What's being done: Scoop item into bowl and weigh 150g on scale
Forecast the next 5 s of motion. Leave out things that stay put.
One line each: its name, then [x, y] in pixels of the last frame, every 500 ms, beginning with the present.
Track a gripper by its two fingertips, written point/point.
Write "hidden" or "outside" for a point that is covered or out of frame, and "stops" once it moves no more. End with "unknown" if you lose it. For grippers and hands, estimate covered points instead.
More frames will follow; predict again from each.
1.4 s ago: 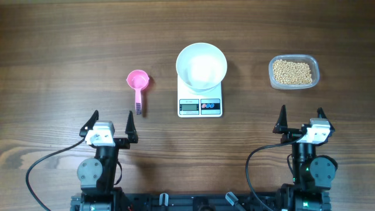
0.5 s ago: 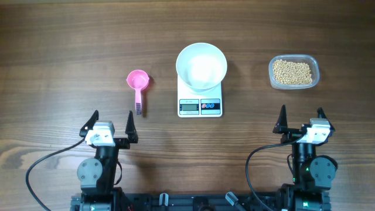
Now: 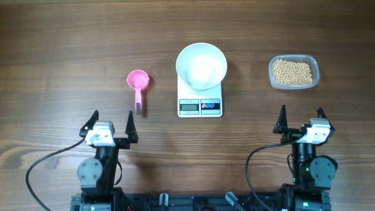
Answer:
robot's left gripper: [98, 111]/[130, 112] [98, 111]/[130, 112] [98, 111]/[130, 112] [98, 111]/[130, 112] [98, 111]/[130, 112] [113, 103]/[144, 115] [116, 100]/[146, 114] [126, 115]/[151, 110] [100, 112]/[129, 97] [114, 112]/[137, 98] [126, 103]/[141, 92]

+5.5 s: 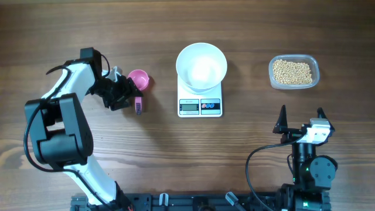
pink measuring scoop: [138, 86] [138, 86] [137, 86] [135, 83] [134, 81] [122, 86] [113, 90] [114, 89] [115, 83] [140, 73] [184, 61]
robot's left gripper: [131, 104]/[142, 95] [140, 101]/[149, 95] [137, 99]/[142, 95] [148, 93]/[148, 93] [150, 83]/[150, 83] [138, 101]/[138, 101] [132, 99]/[132, 99] [133, 96]/[133, 96] [135, 94]/[135, 94] [152, 80]/[152, 80] [202, 71]/[202, 71]
robot's right gripper: [284, 106]/[318, 108] [284, 106]/[318, 108] [284, 106]/[318, 108] [284, 106]/[318, 108] [284, 106]/[318, 108] [275, 107]/[302, 107] [270, 112]/[271, 109] [261, 112]/[265, 110] [257, 109]/[255, 111] [257, 109]/[250, 117] [256, 111]/[246, 123]

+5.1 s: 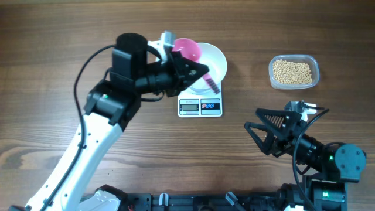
pink measuring scoop: [192, 59] [215, 67] [228, 73] [233, 76] [235, 78] [237, 79] [240, 81] stops
robot's left gripper: [208, 70]/[208, 69] [233, 78]/[233, 78] [244, 85]/[244, 85] [251, 91]/[251, 91] [253, 92]/[253, 92] [254, 93]/[254, 93] [257, 94]/[257, 94] [259, 93]/[259, 93] [257, 94]/[257, 94] stops
robot's right gripper: [256, 111]/[246, 124] [259, 110]/[247, 122] [262, 106]/[250, 117] [262, 105]/[253, 114] [262, 104]/[253, 113] [262, 104]/[253, 112] [260, 106]/[255, 111] [259, 106]/[254, 112] [259, 106]/[254, 111] stops

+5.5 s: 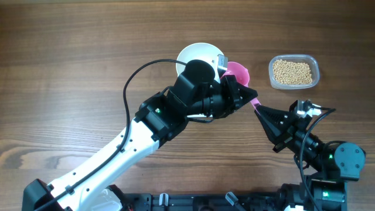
pink measuring scoop: [241, 82] [241, 82] [246, 77] [250, 69] [267, 58] [289, 56] [300, 58] [299, 62] [298, 69] [299, 65] [301, 61]
robot's left gripper: [256, 95]/[256, 95] [250, 100]/[262, 91] [247, 104]/[262, 93] [247, 103]/[263, 91] [218, 99]/[231, 91] [174, 110]/[189, 103] [154, 104]/[182, 92] [157, 100]/[173, 94] [157, 100]/[180, 90] [186, 93]/[186, 93] [204, 107]/[204, 107]
robot's right gripper: [257, 108]/[257, 108] [257, 108]/[257, 108] [261, 104]/[261, 104] [264, 95]/[264, 95] [277, 82]/[277, 82] [299, 76]/[299, 76] [306, 69]/[306, 69] [304, 75]/[305, 75] [305, 80]/[305, 81] [306, 75]/[306, 75] [307, 75]/[307, 75]

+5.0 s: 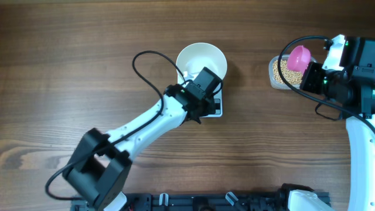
pink measuring scoop: [301, 61] [301, 61] [299, 65] [299, 65] [299, 65] [299, 66] [299, 66] [299, 69] [298, 73] [298, 73] [299, 57]
robot's left gripper: [204, 107]/[204, 107] [206, 104]/[206, 104] [205, 103]/[205, 103] [204, 104]/[204, 104] [204, 105]/[204, 105] [204, 106]/[204, 106] [204, 106]/[204, 106] [207, 98]/[207, 98] [147, 75]/[149, 74] [82, 98]/[108, 76] [83, 99]/[109, 76]
robot's right gripper: [307, 75]/[307, 75] [307, 75]/[307, 75] [306, 78]/[306, 78] [306, 78]/[306, 78] [306, 79]/[306, 79] [306, 79]/[306, 79] [306, 79]/[306, 79] [306, 81]/[306, 81] [305, 86]/[305, 86] [305, 85]/[305, 86] [306, 69]/[306, 69]

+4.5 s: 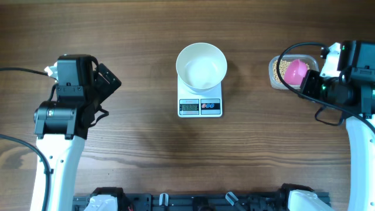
pink measuring scoop: [298, 73] [299, 57] [303, 45] [308, 33] [309, 29] [309, 28] [307, 30] [306, 32] [304, 34] stops
robot's left gripper: [82, 98]/[108, 76] [83, 99]/[109, 76] [83, 98]/[109, 76] [83, 99]/[109, 76] [83, 98]/[109, 76] [83, 98]/[109, 76] [83, 98]/[109, 76] [83, 96]/[109, 74] [125, 105]/[153, 101] [140, 109]/[168, 111] [150, 106]/[180, 108]
robot's right gripper: [305, 85]/[305, 86] [306, 69]/[306, 69] [306, 63]/[306, 63] [313, 49]/[313, 49] [314, 45]/[314, 45] [314, 45]/[314, 46] [314, 46]/[314, 46] [312, 51]/[312, 51] stops

